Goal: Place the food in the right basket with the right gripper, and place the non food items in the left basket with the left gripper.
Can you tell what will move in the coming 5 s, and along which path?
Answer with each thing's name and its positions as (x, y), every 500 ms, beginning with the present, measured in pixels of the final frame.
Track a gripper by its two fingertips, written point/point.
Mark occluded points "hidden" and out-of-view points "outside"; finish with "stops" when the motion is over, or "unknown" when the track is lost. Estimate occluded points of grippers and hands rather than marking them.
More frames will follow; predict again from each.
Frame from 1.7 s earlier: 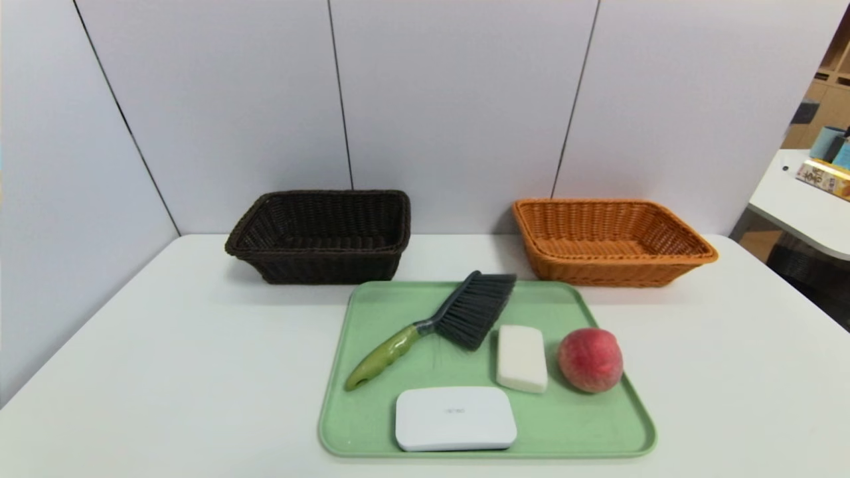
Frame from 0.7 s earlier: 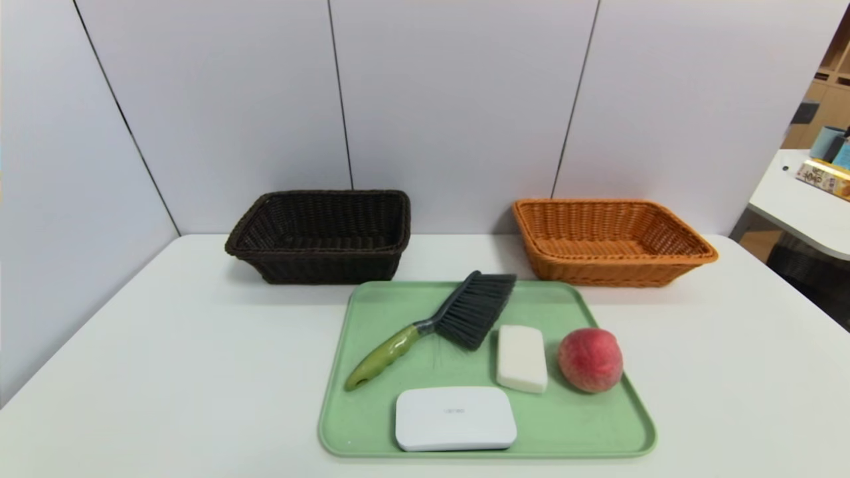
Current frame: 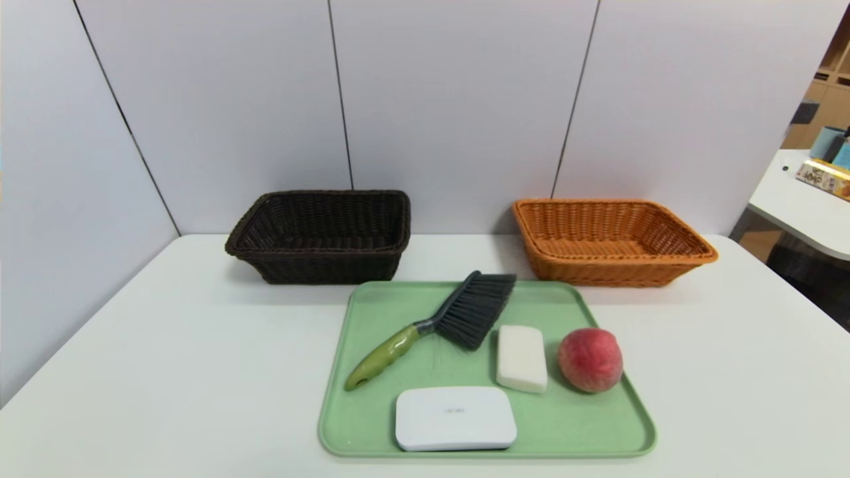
robot's left gripper: outside outside/(57, 445) (63, 343)/(147, 349) (188, 310)/(253, 326) (313, 303)/(378, 327) (351, 321)/(415, 355) (372, 324)/(434, 361) (378, 338)/(430, 379) (374, 325)/(426, 362) stops
robot's right gripper: outside outside (789, 365)/outside (693, 339)/(758, 323) (677, 330)/(741, 313) (677, 336)/(741, 319) (682, 352)/(747, 334) (695, 363)/(761, 345) (701, 376)/(767, 356) (706, 381)/(772, 362) (709, 387)/(775, 367)

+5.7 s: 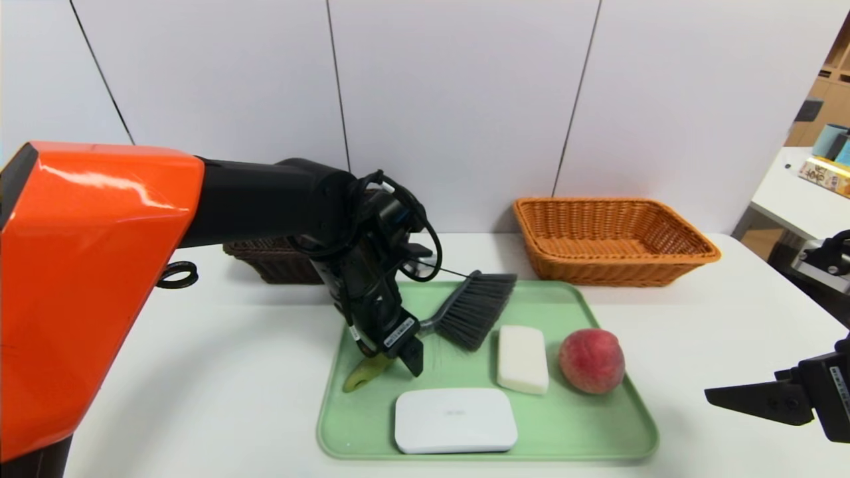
green-handled brush: (436, 327) (436, 327) (436, 327) (436, 327) (436, 327) (433, 322) (430, 316) (427, 311) (425, 301) (422, 277) (379, 222)
robot's left gripper: (373, 331)/(417, 370) (375, 329)/(417, 369) (372, 329)/(414, 367) (372, 330)/(414, 367) (372, 332)/(414, 369) (381, 339)/(404, 360) (386, 345)/(397, 354) (384, 328)/(395, 338) (382, 318)/(393, 328) (375, 296)/(387, 307) (328, 240)/(339, 251)

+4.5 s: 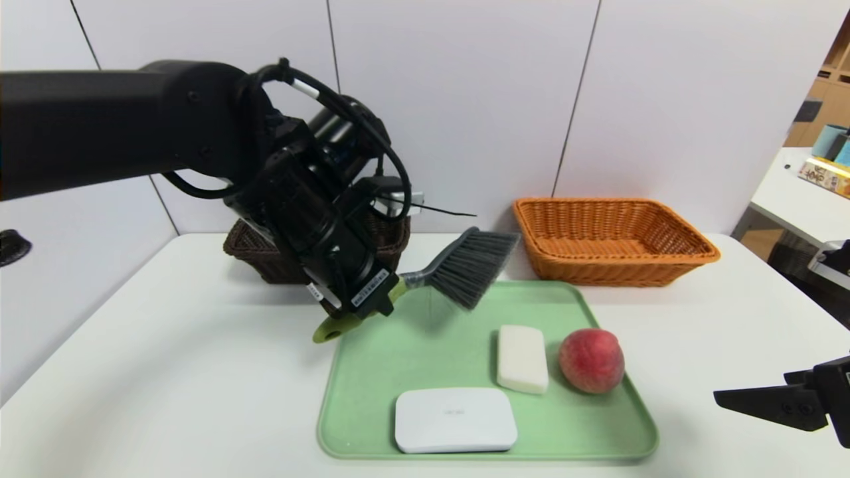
green-handled brush: (425, 280) (382, 225) (343, 200) (330, 195) (331, 191) (327, 194) (329, 209) (331, 223) stops
robot's left gripper: (376, 299)/(388, 310) (333, 244)/(344, 255) (282, 214)/(289, 225) (276, 214)/(280, 224) (283, 206)/(288, 216) (282, 207)/(287, 215) (284, 207)/(289, 216) (283, 204)/(293, 220) (277, 191)/(294, 219) (286, 168)/(320, 182) (291, 197)/(340, 203)
robot's right gripper: (722, 398)/(790, 377) (727, 397)/(794, 375) (738, 406)/(806, 383) (749, 420)/(817, 395) (751, 428)/(819, 402) (750, 432)/(818, 405) (751, 433)/(818, 406) (751, 433)/(818, 406) (754, 434)/(821, 407) (754, 429)/(823, 403) (769, 418)/(840, 396)

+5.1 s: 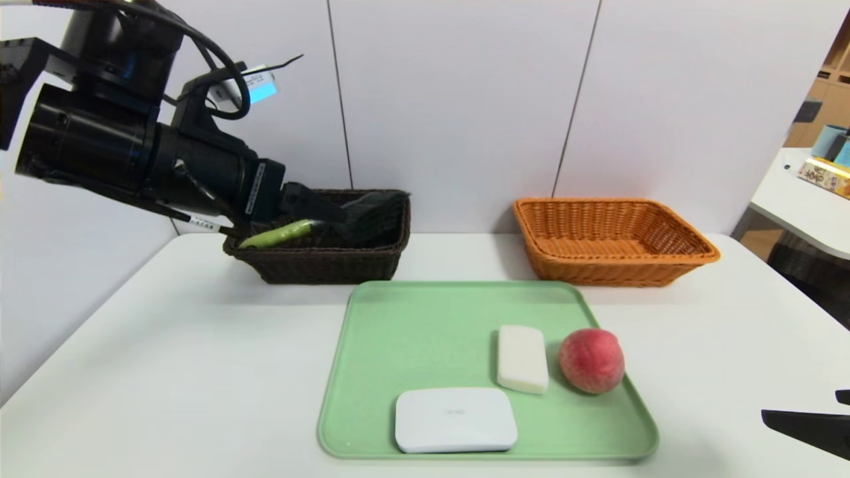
robot's left gripper: (294, 207)/(343, 214) (346, 284)/(394, 335) (410, 344)/(448, 436) (430, 359)/(453, 456) (436, 370)/(459, 460) (442, 372)/(465, 458) (443, 375)/(464, 462) (447, 372)/(467, 457) stops
robot's right gripper: (770, 417)/(842, 395) (773, 413)/(845, 391) (773, 413)/(844, 390) (771, 418)/(842, 396) (772, 419)/(844, 398) (773, 419)/(846, 398) (775, 419)/(848, 399) (780, 423)/outside (783, 424)/outside (786, 429)/outside (787, 430)/outside

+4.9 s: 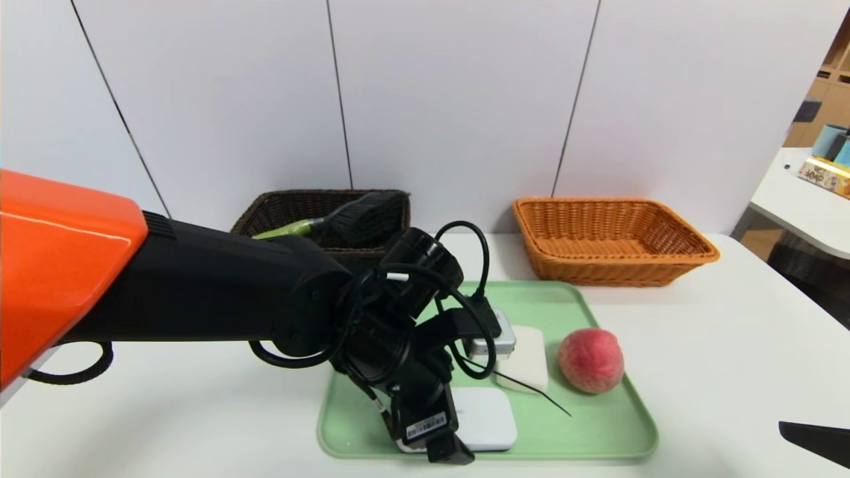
flat white plastic device: (456, 418) (456, 418) (454, 417) (453, 416) (452, 415) (452, 415) (452, 414) (449, 409) (444, 400) (442, 368) (415, 302)
robot's left gripper: (450, 373)/(470, 456) (450, 370)/(471, 450) (447, 369)/(468, 447) (446, 367)/(468, 444) (446, 366)/(467, 442) (444, 369)/(465, 445) (444, 371)/(466, 446) (444, 371)/(466, 446) (447, 383)/(460, 427) (449, 358)/(464, 401) (424, 289)/(444, 326)

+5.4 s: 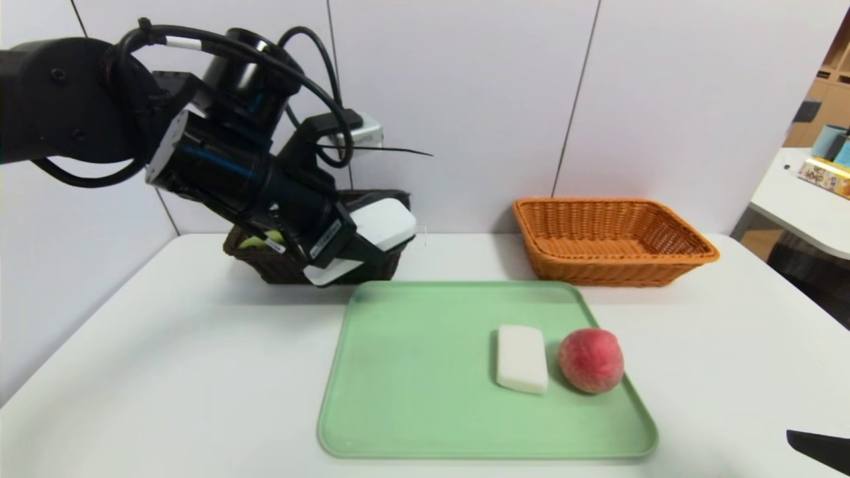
flat white plastic device: (360, 242) (329, 215) (298, 188) (294, 189) (293, 208) (304, 236) (307, 242) hidden hidden hidden (307, 242)
robot's left gripper: (364, 230)/(385, 258) (320, 180)/(337, 204) (300, 176)/(317, 196) (293, 179)/(310, 198) (291, 188)/(308, 207) (283, 179)/(308, 206) (281, 141)/(315, 169) (344, 157)/(393, 176) (407, 245)/(475, 273) (426, 309)/(499, 334) (439, 329)/(513, 352)
robot's right gripper: (793, 437)/outside (792, 439)/outside (793, 441)/outside (792, 442)/outside (791, 442)/outside (793, 441)/outside (792, 440)/outside (793, 441)/outside (798, 449)/outside (799, 457)/outside (806, 469)/outside

